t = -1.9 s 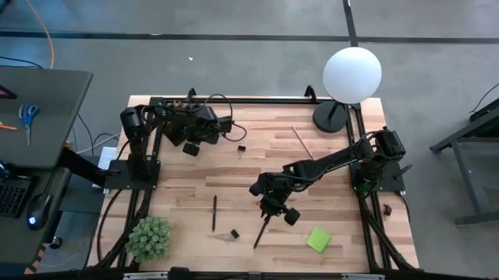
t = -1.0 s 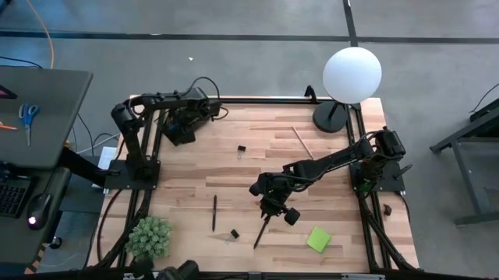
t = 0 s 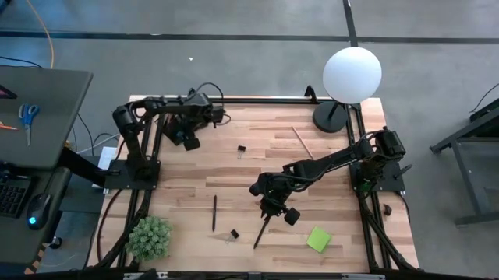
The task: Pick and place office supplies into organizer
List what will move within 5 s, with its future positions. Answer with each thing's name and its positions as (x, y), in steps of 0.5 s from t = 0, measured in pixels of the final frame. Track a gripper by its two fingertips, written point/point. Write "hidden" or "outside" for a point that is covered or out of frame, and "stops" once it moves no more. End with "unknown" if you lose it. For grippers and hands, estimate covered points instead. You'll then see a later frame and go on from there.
black desk organizer: (186, 126) (185, 132) (185, 136) (185, 136) (184, 133) (184, 128) (185, 124) stops
robot's left gripper: (176, 131)/(179, 138) (187, 159)/(189, 165) (193, 154)/(194, 161) (185, 147)/(187, 154) (182, 144)/(184, 150) (184, 136)/(184, 136) (182, 139)/(182, 139) (180, 141)/(180, 141) (183, 134)/(183, 134) (183, 132)/(183, 132) (181, 128)/(186, 134)

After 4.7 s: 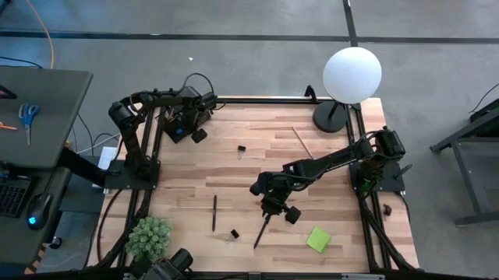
robot's left gripper: (183, 130)/(184, 132) (181, 129)/(187, 135) (189, 126)/(193, 132) (195, 121)/(199, 127) (208, 149)/(211, 157) (214, 195)/(217, 203) (216, 199)/(222, 204) (217, 206)/(224, 212) (216, 209)/(223, 214) (214, 207)/(221, 212) (216, 210)/(216, 210)
robot's right gripper: (265, 219)/(263, 217) (265, 219)/(263, 217) (265, 219)/(263, 217) (265, 219)/(263, 217) (266, 219)/(264, 217) (267, 220)/(266, 219) (287, 234)/(285, 233) (294, 239)/(292, 238) (288, 236)/(287, 235) (287, 238)/(285, 237) (285, 239)/(284, 238)

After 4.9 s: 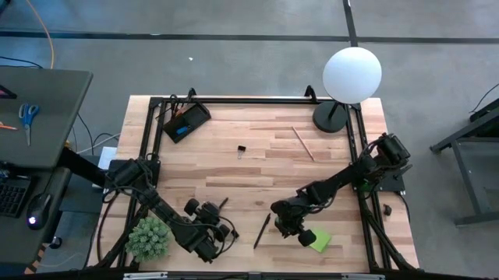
black pen: (217, 212) (219, 202) (221, 193) (223, 178) (248, 185) (266, 198) (272, 200) (277, 199) stops
robot's left gripper: (216, 210)/(217, 211) (218, 210)/(218, 210) (221, 209)/(222, 209) (223, 177)/(224, 177) (250, 186)/(251, 187) (268, 198)/(268, 199) (279, 199)/(279, 199) (279, 200)/(279, 201) (279, 200)/(279, 201) (278, 202)/(279, 203) (275, 195)/(279, 207)
robot's right gripper: (284, 239)/(283, 237) (281, 235)/(279, 233) (274, 204)/(273, 202) (290, 203)/(290, 201) (290, 190)/(289, 188) (295, 194)/(291, 186) (291, 200)/(287, 193) (292, 197)/(288, 190) (289, 193)/(289, 192) stops

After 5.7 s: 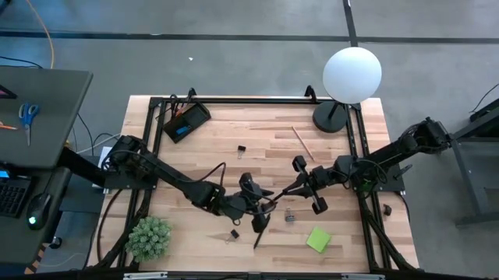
black pen: (278, 196) (275, 196) (269, 197) (247, 166) (226, 138) (204, 121) (182, 104) (177, 101) (172, 101) (168, 102) (167, 106)
robot's left gripper: (275, 192)/(278, 200) (276, 198)/(276, 199) (273, 198)/(273, 198) (244, 164)/(245, 165) (233, 135)/(233, 135) (200, 113)/(200, 114) (182, 104)/(183, 104) (181, 103)/(182, 104) (175, 106)/(176, 106) (167, 104)/(168, 104) (169, 107)/(172, 108)
robot's right gripper: (284, 193)/(284, 192) (283, 192)/(283, 192) (285, 196)/(283, 190) (296, 201)/(292, 193) (296, 191)/(293, 183) (293, 174)/(292, 166) (293, 174)/(291, 166) stops

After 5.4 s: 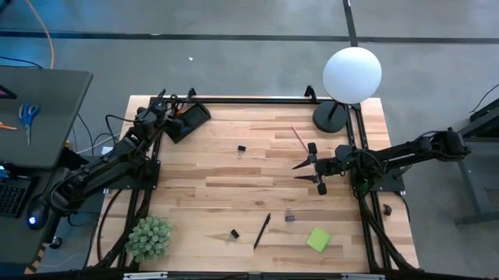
robot's left gripper: (169, 108)/(175, 110) (183, 110)/(187, 112) (205, 131)/(205, 132) (211, 155)/(211, 155) (215, 156)/(215, 157) (216, 162)/(215, 163) (215, 164)/(215, 165) (216, 165)/(215, 165) (220, 149)/(221, 149) (232, 148)/(232, 148) (243, 143)/(250, 150)
robot's right gripper: (293, 177)/(292, 169) (293, 177)/(292, 169) (292, 169)/(291, 161) (276, 150)/(276, 143) (252, 148)/(252, 142) (243, 154)/(244, 148) (240, 151)/(242, 143) (244, 150)/(241, 140) (250, 152)/(248, 143) (264, 152)/(264, 145) (277, 158)/(278, 152)

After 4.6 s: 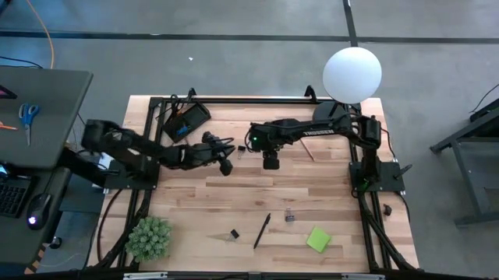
robot's left gripper: (234, 147)/(235, 148) (243, 144)/(251, 152) (242, 143)/(251, 151) (238, 146)/(245, 153) (231, 146)/(238, 154) (228, 146)/(235, 153) (227, 148)/(235, 156) (229, 151)/(233, 155) (218, 146)/(222, 151) (197, 139)/(201, 144) (184, 129)/(189, 134)
robot's right gripper: (266, 154)/(266, 147) (278, 159)/(279, 153) (278, 163)/(279, 157) (278, 164)/(279, 158) (277, 164)/(279, 158) (278, 164)/(279, 158) (275, 164)/(276, 157) (275, 164)/(276, 157) (275, 164)/(276, 158) (273, 164)/(274, 157) (267, 163)/(267, 156)

